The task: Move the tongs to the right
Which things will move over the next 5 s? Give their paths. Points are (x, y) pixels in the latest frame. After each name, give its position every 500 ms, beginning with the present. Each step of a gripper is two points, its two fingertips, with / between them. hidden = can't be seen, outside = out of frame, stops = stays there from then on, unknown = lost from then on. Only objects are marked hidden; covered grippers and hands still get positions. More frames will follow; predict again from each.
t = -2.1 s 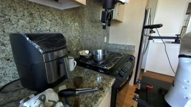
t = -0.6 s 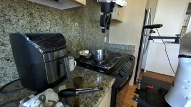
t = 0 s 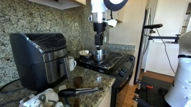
gripper: (101, 45)/(98, 50) (97, 57)/(97, 62) (98, 63)/(101, 69) (101, 67)/(104, 74) (99, 79)/(104, 86) (95, 85)/(101, 93) (91, 87)/(96, 96) (89, 87)/(95, 96) (89, 87)/(94, 95) (89, 86)/(94, 95) (89, 88)/(91, 93)

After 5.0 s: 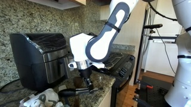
black and steel tongs: (78, 92) (78, 91) (76, 92) (72, 86) (69, 79) (73, 78) (87, 76) (93, 71) (95, 68) (94, 69) (92, 69)
gripper: (89, 88)/(91, 93) (89, 89)/(90, 92) (88, 89)/(89, 92) (84, 84)/(85, 87) (82, 78)/(83, 81) (86, 76)/(87, 79) (99, 73)/(101, 76) (105, 70)/(106, 72) (105, 68)/(105, 70) (101, 70)/(100, 72) (99, 70)/(97, 72)

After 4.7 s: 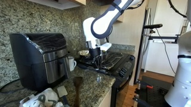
black and steel tongs: (93, 69) (91, 68) (92, 70) (93, 72) (94, 73) (94, 75) stops
gripper: (100, 70)/(99, 72) (99, 69)/(97, 71) (100, 70)/(98, 71) (101, 73)/(100, 75) (101, 74)/(99, 76) (101, 72)/(98, 77) (101, 72)/(96, 78) (100, 73)/(96, 79) (100, 73)/(95, 79) (99, 70)/(95, 77) (100, 63)/(96, 69)

